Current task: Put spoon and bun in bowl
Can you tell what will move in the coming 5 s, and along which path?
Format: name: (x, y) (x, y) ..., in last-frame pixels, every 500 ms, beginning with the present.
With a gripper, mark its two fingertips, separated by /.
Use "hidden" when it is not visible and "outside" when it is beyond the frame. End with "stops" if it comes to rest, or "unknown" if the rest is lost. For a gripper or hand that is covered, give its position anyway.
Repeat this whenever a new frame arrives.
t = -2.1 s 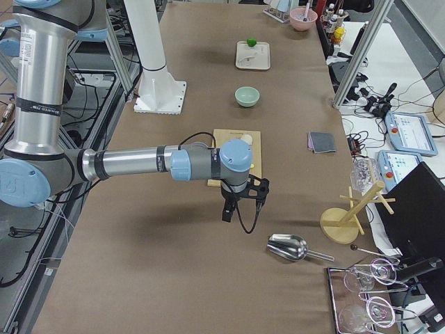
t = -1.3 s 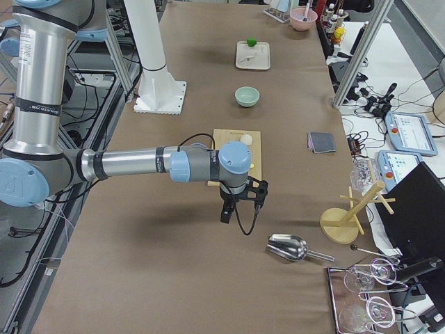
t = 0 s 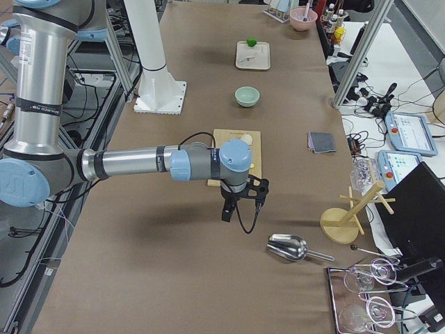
left gripper (near arm): (224, 221)/(228, 222) (228, 212)/(232, 213) (232, 203)/(236, 203) (235, 194)/(239, 195) (237, 191)/(241, 192) (239, 188)/(243, 189) (241, 185)/(245, 186) (242, 183)/(246, 183) (243, 179)/(247, 179) (245, 174)/(249, 174) (247, 168)/(251, 169)
right gripper (far arm): outside outside outside (262, 21)/(264, 21) (257, 34)/(259, 35) (252, 48)/(254, 49) (249, 58)/(250, 59) (248, 59)/(250, 60) (249, 57)/(250, 59) (250, 54)/(252, 56) (252, 52)/(253, 53)

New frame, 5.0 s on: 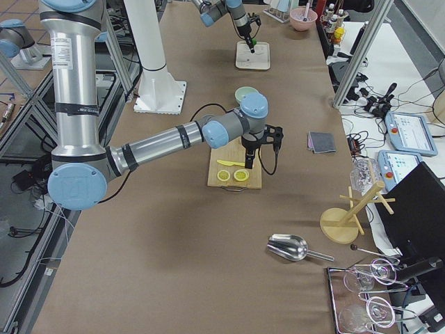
white spoon: (246, 59) (246, 59) (246, 59) (246, 59) (246, 59) hidden hidden hidden hidden (241, 95) (241, 95)
white round bun: hidden (246, 140) (247, 139) (247, 139) (248, 138) (253, 129) (257, 120) (259, 113) (257, 107) (253, 97) (250, 95)
left gripper (near arm): (247, 168)/(251, 169) (242, 148)/(246, 149) (242, 139)/(246, 141) (245, 139)/(249, 141) (248, 138)/(252, 141) (252, 129)/(256, 132) (256, 120)/(260, 123) (258, 113)/(262, 116) (257, 107)/(260, 109) (252, 95)/(255, 98) (248, 90)/(251, 93)
right gripper (far arm): (252, 52)/(253, 53) (255, 53)/(256, 55) (256, 55)/(257, 56) (255, 55)/(256, 57) (254, 56)/(256, 57) (247, 65)/(249, 67) (240, 75)/(241, 76) (236, 80)/(237, 82) (238, 74)/(240, 76) (245, 53)/(247, 54) (253, 37)/(255, 39)

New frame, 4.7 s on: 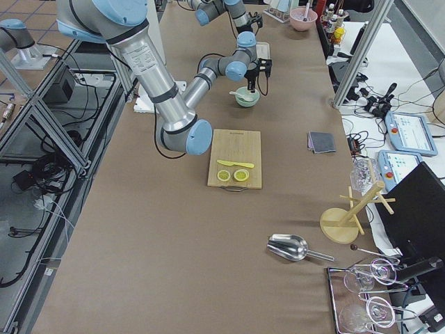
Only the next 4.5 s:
left gripper (near arm): (250, 90)/(253, 93) (246, 90)/(249, 93) (257, 109)/(261, 110) (271, 131)/(276, 130) (280, 162)/(286, 159) (279, 215)/(285, 213) (277, 249)/(283, 248) (271, 238)/(277, 237) (265, 226)/(270, 226) (262, 220)/(267, 220)
right gripper (far arm): (248, 43)/(250, 45) (257, 33)/(259, 34) (261, 25)/(263, 26) (263, 17)/(266, 18) (266, 11)/(268, 12) outside outside outside outside outside

